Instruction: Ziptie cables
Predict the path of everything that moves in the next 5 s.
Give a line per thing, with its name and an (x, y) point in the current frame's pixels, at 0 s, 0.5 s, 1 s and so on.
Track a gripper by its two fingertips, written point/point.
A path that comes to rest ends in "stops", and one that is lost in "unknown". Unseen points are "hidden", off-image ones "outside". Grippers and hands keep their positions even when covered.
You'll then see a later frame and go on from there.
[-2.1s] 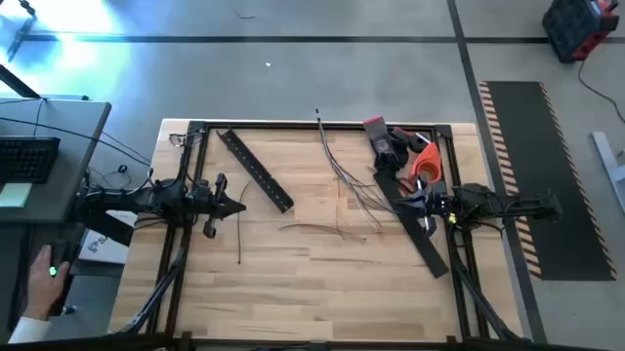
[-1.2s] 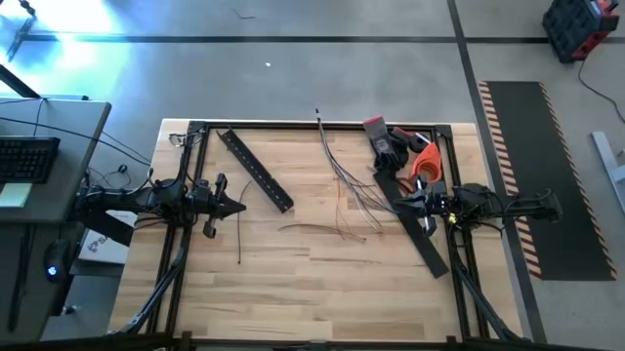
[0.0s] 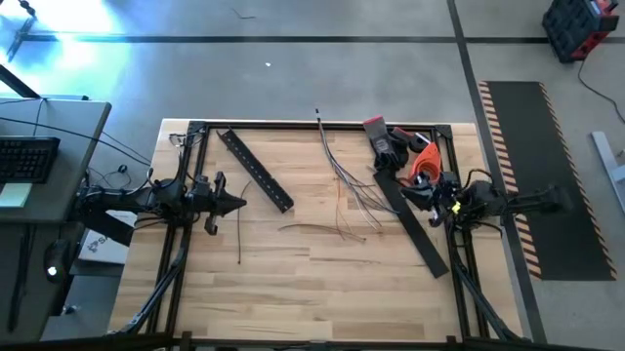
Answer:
bundle of multicolored cables: (348, 179) (348, 179) (348, 179) (348, 179) (348, 179) (348, 180) (348, 183) (347, 190) (345, 198) (297, 206) (280, 235)
thin brown zip tie: (322, 228) (322, 228) (322, 228) (322, 228) (322, 228) (322, 228) (322, 225) (319, 207) (316, 190) (314, 183) (314, 183)
robot's left gripper: (247, 203)/(247, 203) (247, 200)/(247, 200) (249, 196)/(249, 196) (251, 194)/(251, 194) (251, 192)/(251, 192) (251, 191)/(251, 191) (251, 191)/(251, 191) (253, 190)/(253, 190) (258, 201)/(258, 201) (252, 204)/(252, 204) (252, 233)/(252, 233)
robot's right gripper: (398, 189)/(398, 189) (341, 198)/(342, 195) (307, 212)/(309, 198) (306, 165)/(313, 152) (314, 120)/(323, 110) (311, 125)/(318, 117) (310, 110)/(310, 109) (315, 81)/(315, 81) (333, 123)/(333, 123) (272, 186)/(272, 186) (292, 217)/(292, 217)

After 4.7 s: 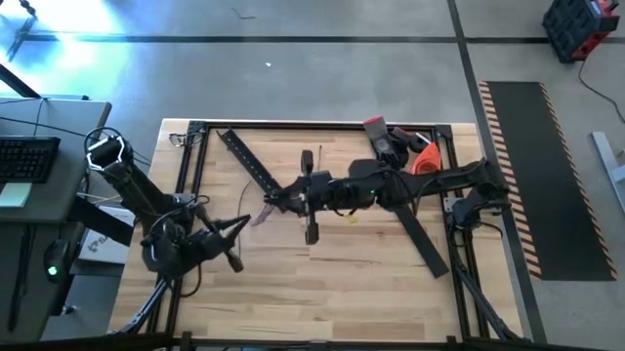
bundle of multicolored cables: (266, 210) (290, 252) (299, 252) (305, 252) (304, 252) (301, 252) stops
robot's left gripper: (249, 217)/(249, 217) (257, 243)/(257, 243) (269, 243)/(269, 243) (277, 229)/(279, 232) (288, 223)/(290, 227) (244, 220)/(247, 224) (236, 213)/(240, 216) (239, 212)/(239, 212) (254, 196)/(254, 196) (252, 211)/(255, 214) (256, 204)/(262, 209)
robot's right gripper: (265, 198)/(265, 198) (313, 230)/(313, 230) (346, 241)/(346, 240) (355, 253)/(357, 243) (354, 249)/(356, 232) (349, 254)/(351, 238) (347, 257)/(348, 241) (347, 259)/(348, 243) (345, 268)/(343, 250) (340, 271)/(338, 253) (340, 270)/(338, 252)

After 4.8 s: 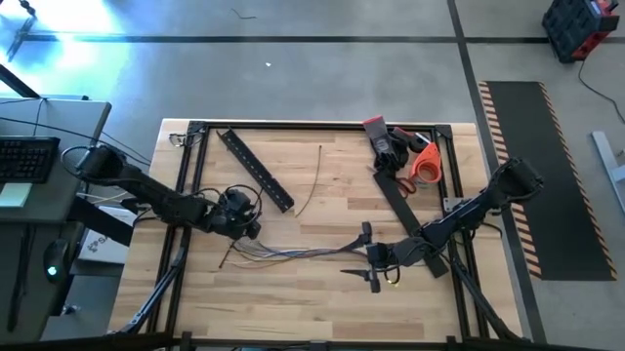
black zip tie: (242, 228) (261, 220) (281, 213) (300, 205) (319, 234) (321, 265) (326, 274) (326, 272) (327, 270) (324, 225) (323, 225)
robot's left gripper: (256, 206)/(262, 212) (259, 203)/(262, 206) (279, 200)/(279, 200) (299, 205)/(299, 205) (318, 235)/(318, 235) (316, 250)/(316, 250) (304, 244)/(304, 247) (298, 240)/(296, 246) (297, 240)/(297, 243) (288, 249)/(288, 249) (293, 250)/(294, 253)

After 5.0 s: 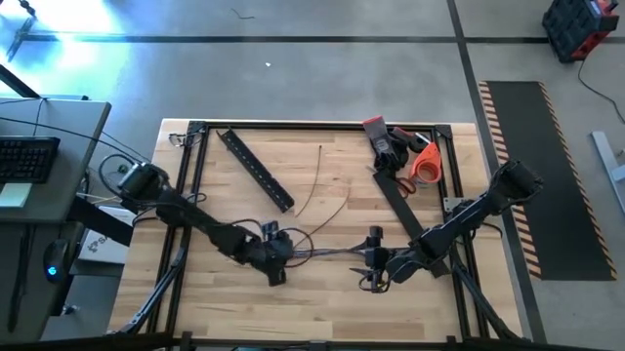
bundle of multicolored cables: (298, 253) (298, 253) (298, 253) (298, 253) (298, 253) (298, 253) (298, 253) (298, 253) (298, 253) (298, 249) (297, 237)
black zip tie: (323, 225) (324, 231) (325, 237) (324, 239) (324, 239) (324, 239) (323, 239) (322, 239) (321, 239) (309, 244) (298, 254)
robot's left gripper: (293, 250)/(294, 253) (297, 243)/(298, 247) (294, 243)/(294, 243) (285, 246)/(286, 248) (285, 242)/(287, 248) (288, 244)/(289, 249) (288, 247)/(288, 247) (289, 243)/(289, 243) (286, 237)/(286, 237) (285, 237)/(285, 237) (277, 259)/(277, 259)
robot's right gripper: (349, 268)/(349, 251) (349, 268)/(350, 252) (350, 268)/(350, 251) (350, 268)/(350, 251) (350, 268)/(350, 251) (350, 268)/(350, 251) (350, 268)/(350, 251) (348, 269)/(349, 252) (348, 261)/(351, 246) (354, 246)/(354, 245) (350, 216)/(350, 216)

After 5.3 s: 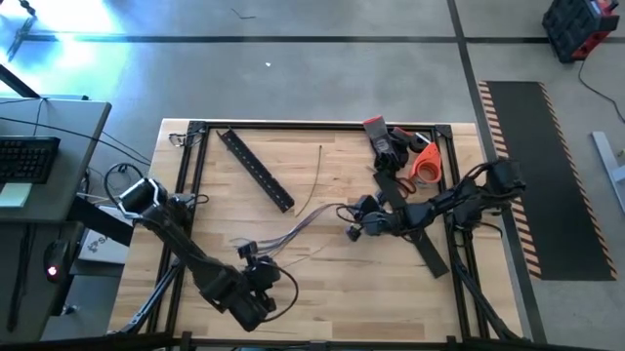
black zip tie: (301, 259) (292, 249) (284, 239) (281, 242) (282, 245) (282, 246) (282, 246) (282, 246) (287, 246) (292, 246) (297, 245)
robot's left gripper: (277, 268)/(277, 268) (276, 262)/(276, 262) (258, 272)/(258, 272) (273, 284)/(274, 284) (276, 273)/(282, 282) (267, 268)/(272, 278) (255, 265)/(261, 273) (258, 265)/(263, 274) (259, 267)/(264, 276) (258, 278)/(262, 288) (267, 290)/(269, 301)
robot's right gripper: (346, 208)/(346, 207) (344, 217)/(344, 217) (344, 229)/(344, 229) (345, 233)/(345, 233) (348, 238)/(351, 230) (330, 263)/(328, 249) (294, 286)/(286, 275) (283, 284)/(276, 276) (277, 282)/(277, 282) (277, 284)/(277, 284) (295, 286)/(295, 286)

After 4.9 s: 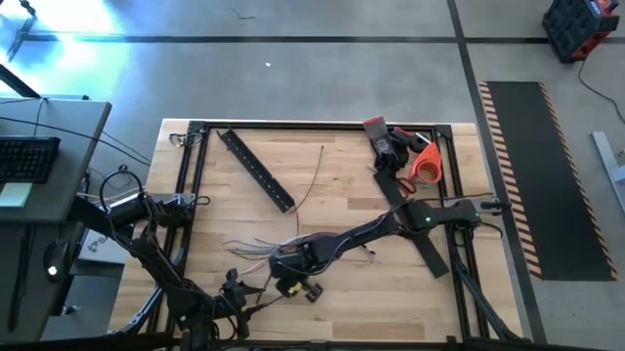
robot's left gripper: (266, 291)/(268, 302) (275, 277)/(278, 287) (282, 269)/(286, 281) (282, 270)/(286, 283) (282, 271)/(286, 283) (282, 271)/(286, 283) (280, 277)/(284, 290) (293, 263)/(298, 275) (306, 257)/(311, 268) (309, 262)/(310, 263) (287, 259)/(287, 259)
robot's right gripper: (290, 288)/(290, 288) (287, 273)/(287, 273) (298, 272)/(298, 272) (320, 281)/(314, 277) (315, 278)/(308, 276) (307, 276)/(306, 276) (297, 278)/(297, 278) (302, 261)/(302, 261) (303, 265)/(303, 265) (304, 268)/(304, 267) (307, 274)/(304, 260)

